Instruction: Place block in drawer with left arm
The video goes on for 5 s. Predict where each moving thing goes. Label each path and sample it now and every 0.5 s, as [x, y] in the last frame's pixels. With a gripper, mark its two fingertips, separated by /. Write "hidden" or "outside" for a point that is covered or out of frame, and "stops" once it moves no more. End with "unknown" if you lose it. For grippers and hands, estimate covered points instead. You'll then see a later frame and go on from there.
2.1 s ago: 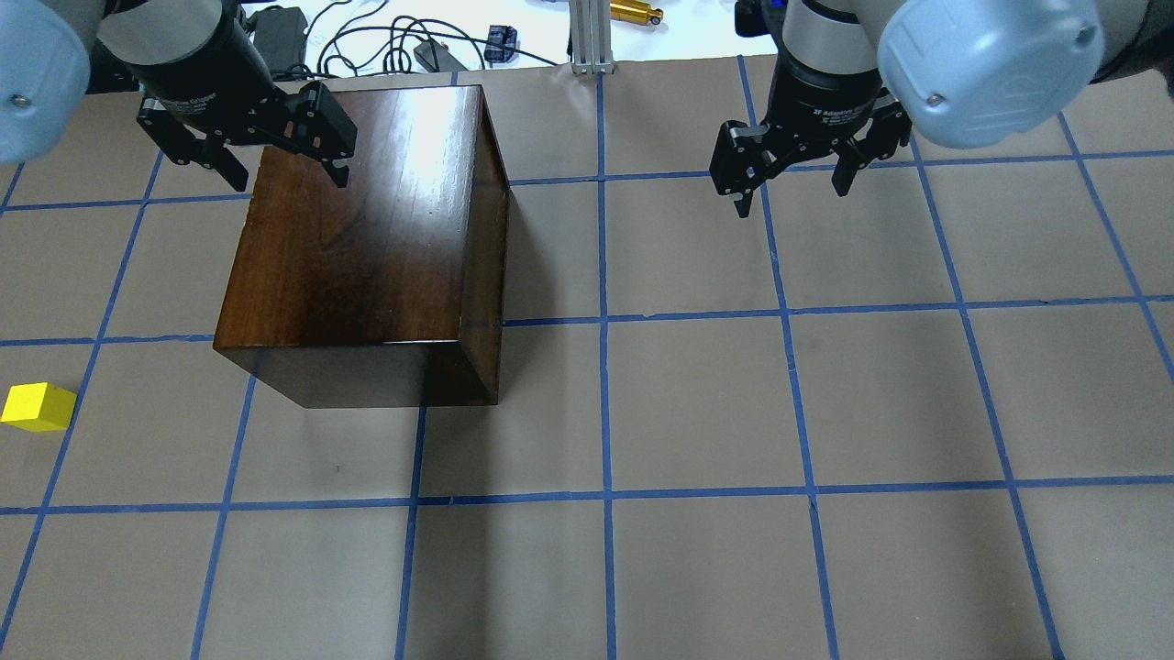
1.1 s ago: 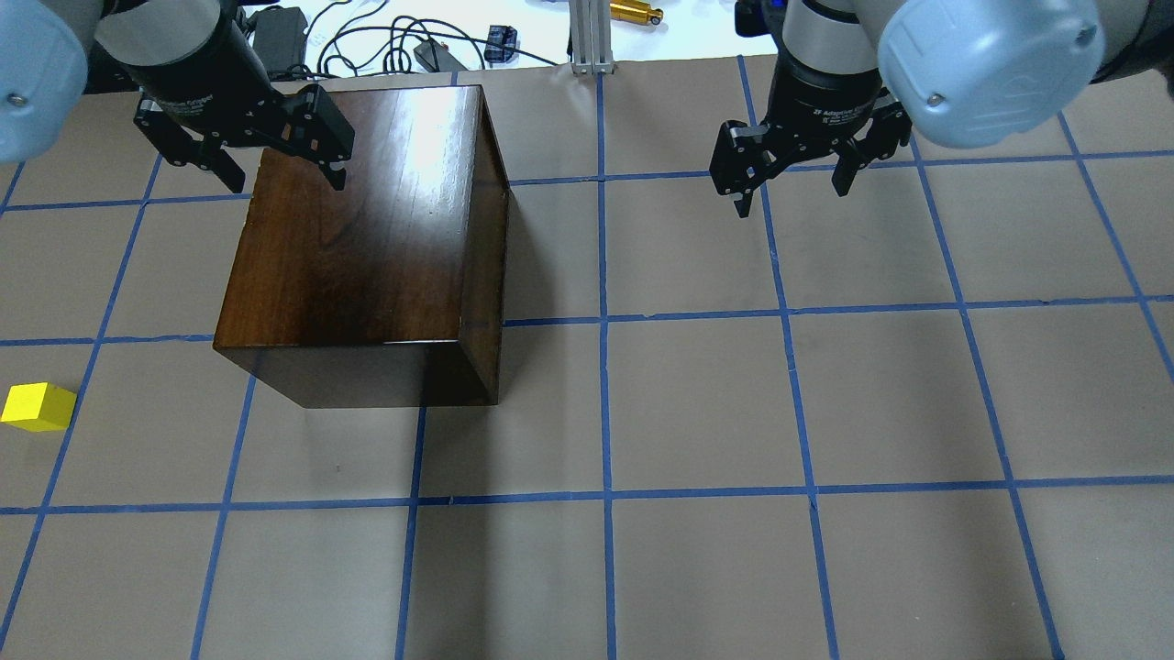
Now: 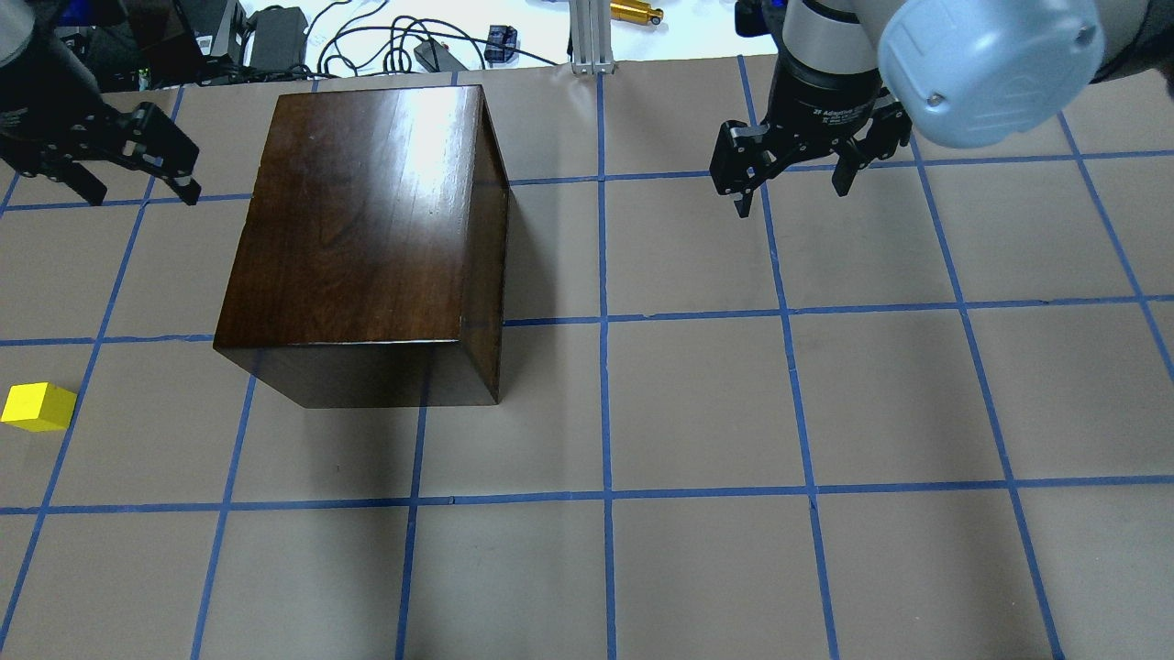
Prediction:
wooden drawer with metal handle: hidden hidden hidden hidden hidden hidden hidden [273, 238] [265, 240] [244, 244] [221, 247]
left gripper: [97, 202]/[193, 202] [10, 241]/[91, 244] [6, 256]/[82, 255] [89, 255]/[146, 242] [155, 256]/[196, 236] [195, 259]/[231, 236] [219, 260]/[249, 236] [225, 262]/[250, 235] [214, 261]/[238, 231] [183, 272]/[207, 241] [150, 285]/[169, 256]

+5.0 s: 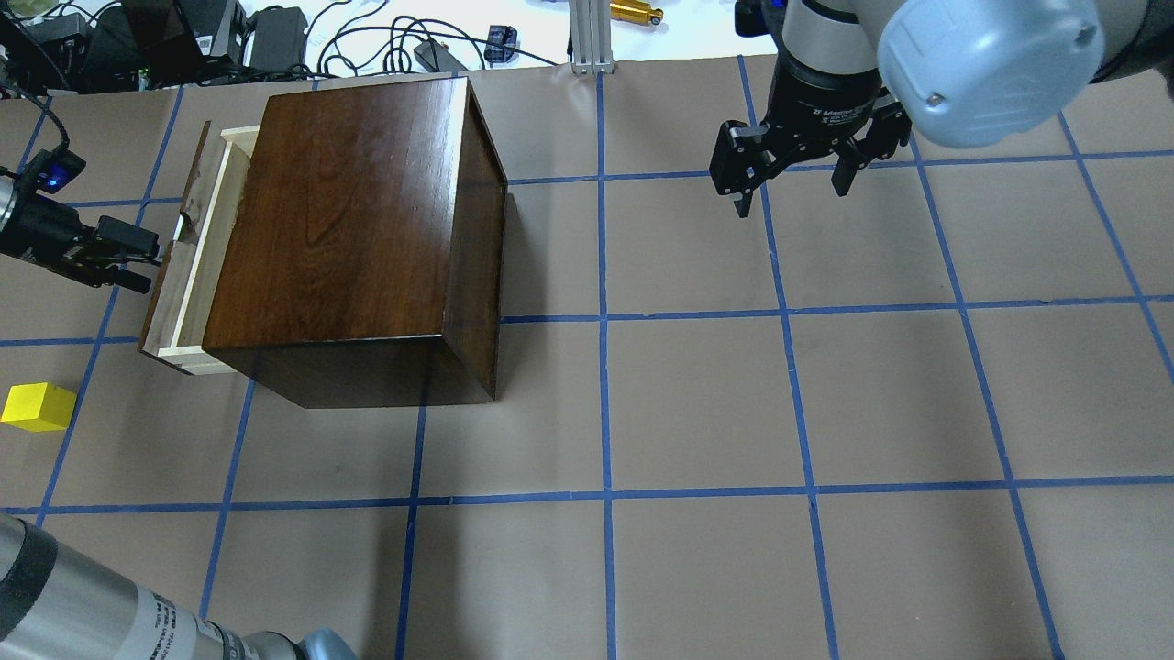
left gripper: [149, 286]/[167, 257] [132, 287]/[154, 260] [115, 288]/[142, 264] [98, 290]/[129, 267] [67, 269]/[118, 251] [34, 247]/[106, 233] [87, 233]/[174, 221] [178, 223]/[276, 213] [211, 221]/[313, 212] [223, 206]/[322, 198] [202, 202]/[299, 198]

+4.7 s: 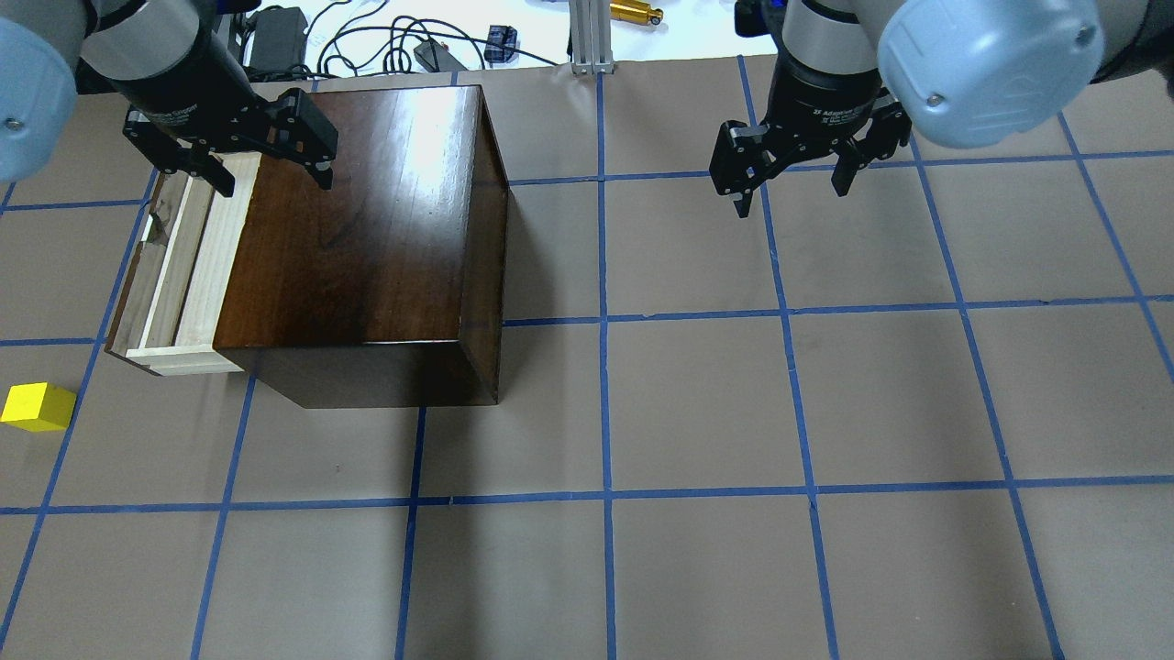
left gripper: [229, 194]/[326, 187] [175, 210]/[273, 208] [71, 247]/[159, 257] [0, 273]/[81, 292] outside outside [9, 358]/[0, 431] [24, 371]/[11, 442] [36, 379]/[21, 448] [43, 380]/[27, 446] [50, 381]/[36, 441]

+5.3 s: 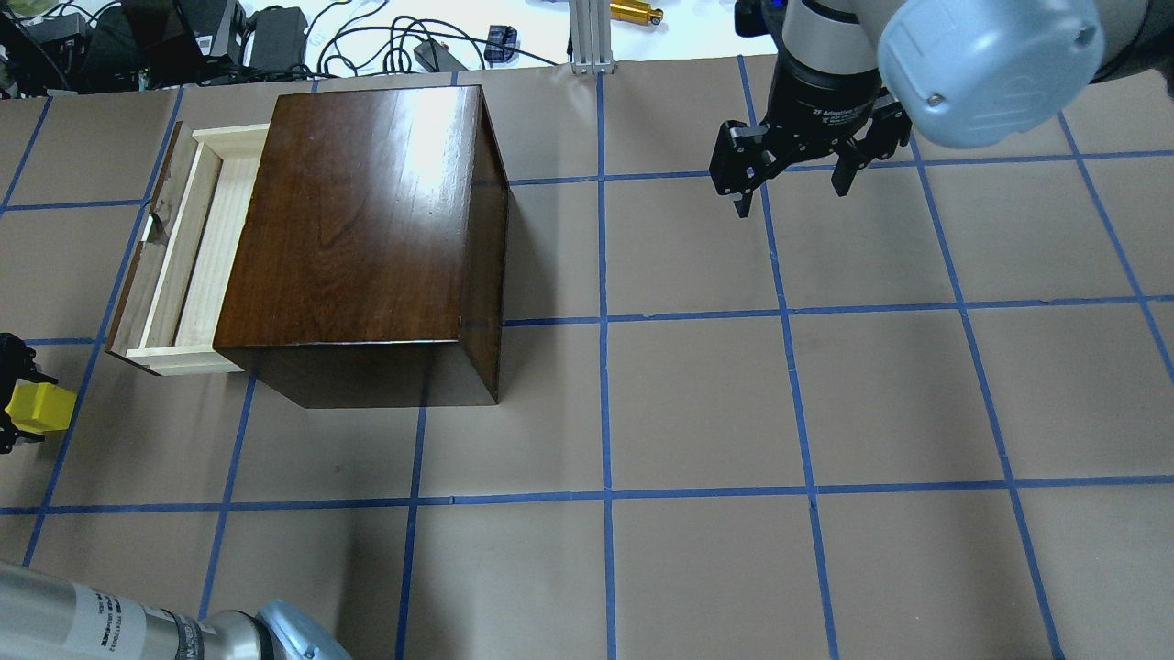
yellow block: [39, 407] [38, 405] [26, 398] hidden [7, 275] [47, 266] [123, 250] [197, 235] [208, 243] stops
left gripper: [55, 381]/[42, 438] [44, 382]/[38, 431] [31, 376]/[29, 422] outside [6, 251]/[4, 301] [46, 241]/[44, 292] [122, 223]/[120, 276] [197, 205]/[195, 260] [210, 212]/[210, 267] [213, 210]/[207, 270] [209, 202]/[192, 271]

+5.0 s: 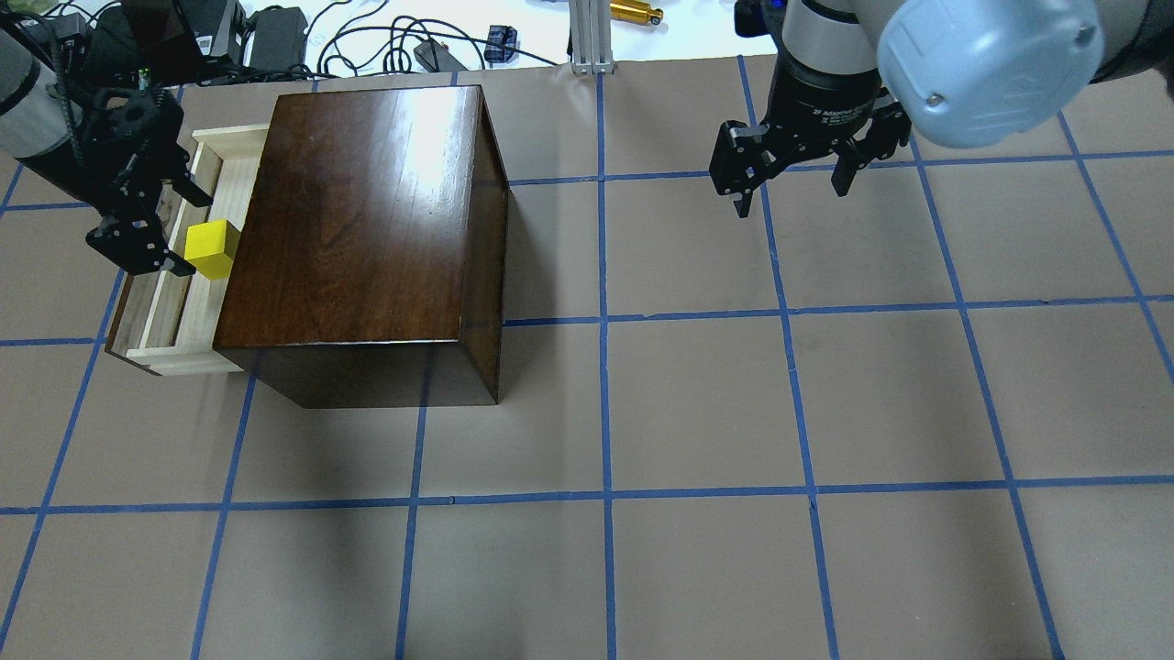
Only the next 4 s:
left gripper: [209, 202]/[191, 271] [168, 208]/[171, 281] [196, 217]/[245, 273] [229, 231]/[319, 260] [245, 238]/[350, 244] [253, 231]/[357, 228] stops

